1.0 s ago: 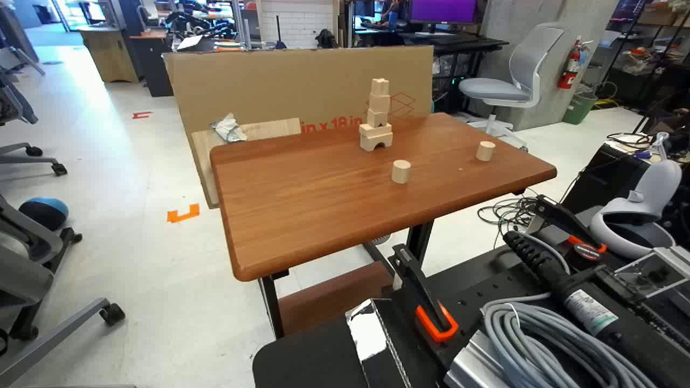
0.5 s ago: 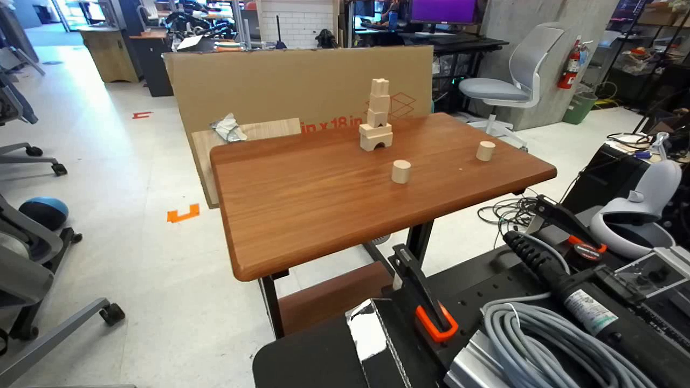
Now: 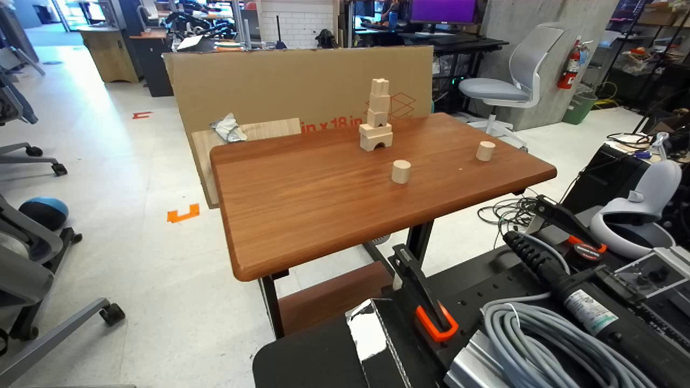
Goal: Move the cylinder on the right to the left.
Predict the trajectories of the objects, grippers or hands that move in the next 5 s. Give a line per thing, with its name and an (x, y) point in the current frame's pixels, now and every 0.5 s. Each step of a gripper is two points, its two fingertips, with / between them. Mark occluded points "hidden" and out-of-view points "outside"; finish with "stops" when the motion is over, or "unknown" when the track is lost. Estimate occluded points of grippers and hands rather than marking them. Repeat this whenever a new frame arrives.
wooden cylinder: (485, 151) (485, 151) (485, 151) (485, 151) (485, 151) (485, 151) (485, 151) (483, 148) (480, 143) (478, 138) (466, 143)
gripper: outside outside outside (561, 29)/(536, 30) (532, 86)/(507, 90) (515, 115)/(489, 120) (503, 131)/(477, 138) (505, 141)/(480, 151) (499, 151)/(490, 156) (486, 140)/(478, 145) (463, 145)/(455, 150)

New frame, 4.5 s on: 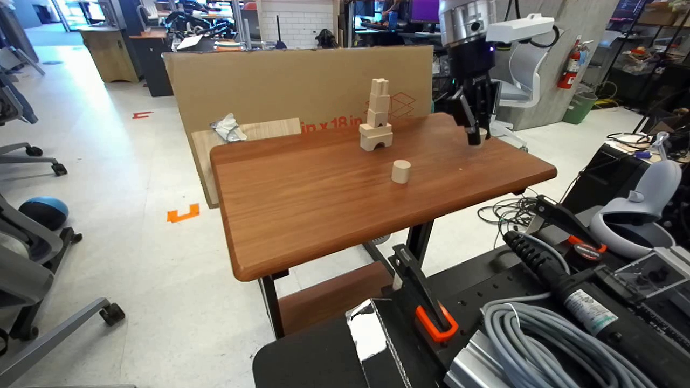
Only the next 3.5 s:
wooden cylinder: (478, 138) (466, 144) (454, 149) (444, 155) (436, 161) stops
gripper: (485, 140)/(476, 145) (462, 145)/(454, 150) (462, 151)/(455, 156) (452, 157)/(446, 162) (443, 163)/(436, 168) (443, 162)/(433, 170) (446, 149)/(428, 162) (458, 90)/(439, 94)

